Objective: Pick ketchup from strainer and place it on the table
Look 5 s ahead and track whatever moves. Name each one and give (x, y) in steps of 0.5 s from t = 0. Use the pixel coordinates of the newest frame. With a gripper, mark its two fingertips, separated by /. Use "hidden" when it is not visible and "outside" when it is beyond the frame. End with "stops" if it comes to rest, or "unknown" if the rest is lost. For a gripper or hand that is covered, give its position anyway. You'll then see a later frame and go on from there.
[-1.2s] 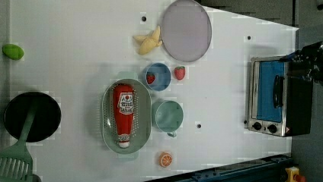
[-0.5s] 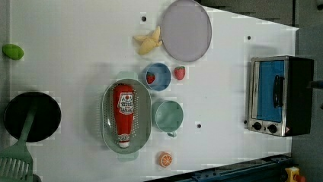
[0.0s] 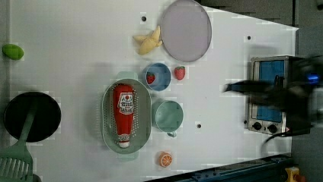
red ketchup bottle: (123, 112) (123, 112) (123, 112) (123, 112) (123, 112) (122, 112) (127, 112) (143, 112) (167, 110) (206, 93) (218, 94)
robot gripper: (223, 89)/(234, 88) (158, 126)/(167, 126) (133, 126)/(142, 128) (121, 120)/(131, 121) (114, 119)/(126, 119) (113, 115)/(126, 115) (118, 113)/(130, 114) (134, 113)/(147, 114) (157, 109)/(170, 111) (197, 91)/(209, 91) (210, 91)/(221, 91)

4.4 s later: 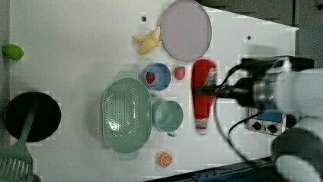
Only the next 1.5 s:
red ketchup bottle: (203, 93) (215, 94) (227, 94) (238, 95)
robot gripper: (194, 91)/(206, 91) (207, 91)/(219, 91) (220, 91)/(232, 91) (232, 92)/(243, 90)

